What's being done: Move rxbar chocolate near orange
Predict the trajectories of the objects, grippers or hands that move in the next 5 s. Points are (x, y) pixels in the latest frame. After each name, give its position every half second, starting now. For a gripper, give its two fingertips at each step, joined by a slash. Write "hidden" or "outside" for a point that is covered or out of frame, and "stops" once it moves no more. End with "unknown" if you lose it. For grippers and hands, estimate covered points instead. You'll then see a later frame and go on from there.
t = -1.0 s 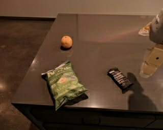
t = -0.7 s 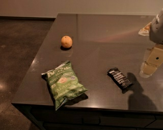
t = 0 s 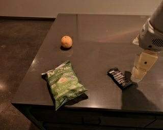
black rxbar chocolate bar: (120, 79) (120, 79) (120, 79) (120, 79) (120, 79) (119, 80) (116, 74) (110, 65) (102, 58) (92, 54) (87, 52)
robot gripper: (136, 80)/(134, 42) (126, 86)/(131, 53) (119, 93)/(127, 64) (116, 97)/(125, 71) (117, 95)/(124, 74) (118, 91)/(123, 78) (117, 81)/(120, 73) (111, 71)/(114, 63) (102, 62)/(105, 56) (92, 59)/(96, 52) (87, 57)/(90, 50)

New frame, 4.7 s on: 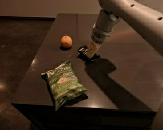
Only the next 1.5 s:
black rxbar chocolate bar: (89, 53) (86, 52) (84, 51) (82, 51)
robot gripper: (89, 57)/(92, 51) (86, 56)/(90, 49) (82, 55)/(87, 48) (80, 55)/(85, 47)

